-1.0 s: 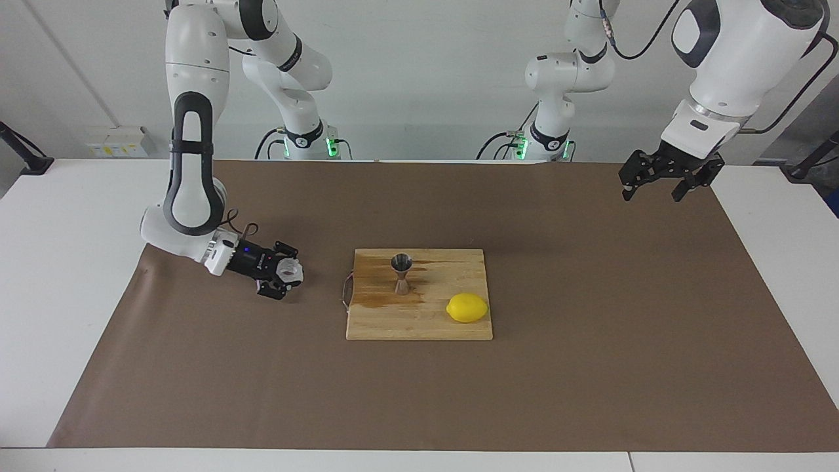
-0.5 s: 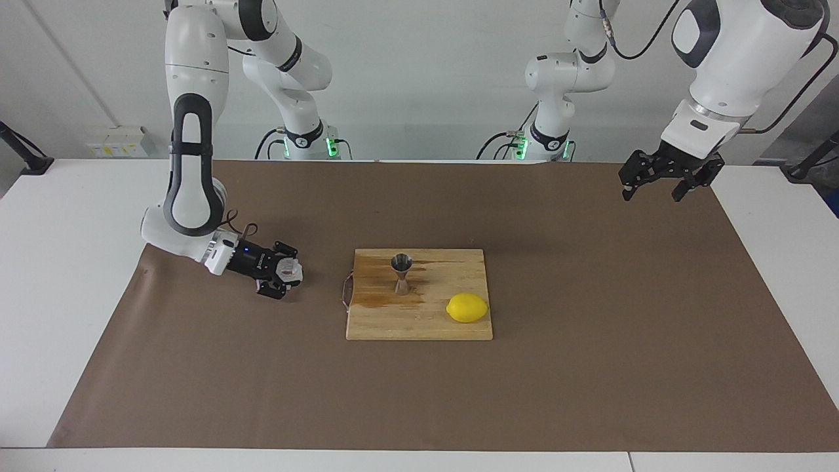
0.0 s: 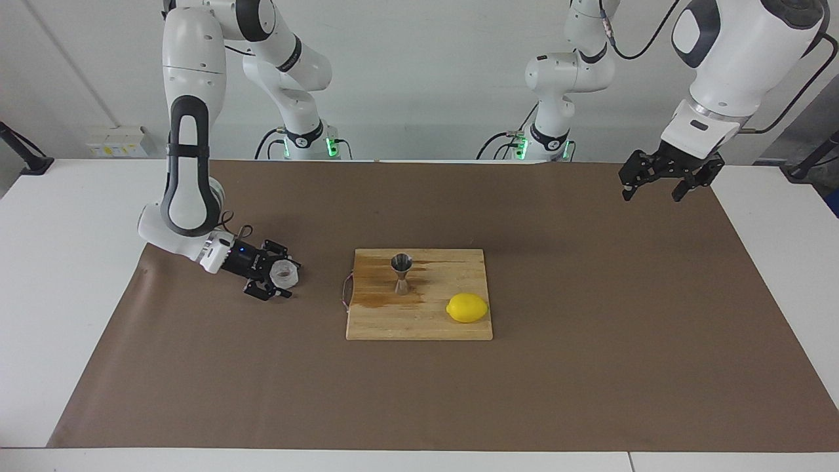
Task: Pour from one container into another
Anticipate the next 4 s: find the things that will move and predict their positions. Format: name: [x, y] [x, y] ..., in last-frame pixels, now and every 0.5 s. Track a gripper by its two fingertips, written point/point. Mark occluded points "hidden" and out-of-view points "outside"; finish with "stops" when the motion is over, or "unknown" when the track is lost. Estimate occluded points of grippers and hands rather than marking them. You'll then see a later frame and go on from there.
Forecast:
robot's right gripper: [293, 293]/[300, 271] [282, 290]/[289, 261] [255, 275]/[261, 245] [241, 249]/[256, 216] [244, 229]/[271, 200] [255, 203]/[293, 189] [237, 178]/[279, 179] [192, 160]/[236, 164] [185, 171]/[229, 175]

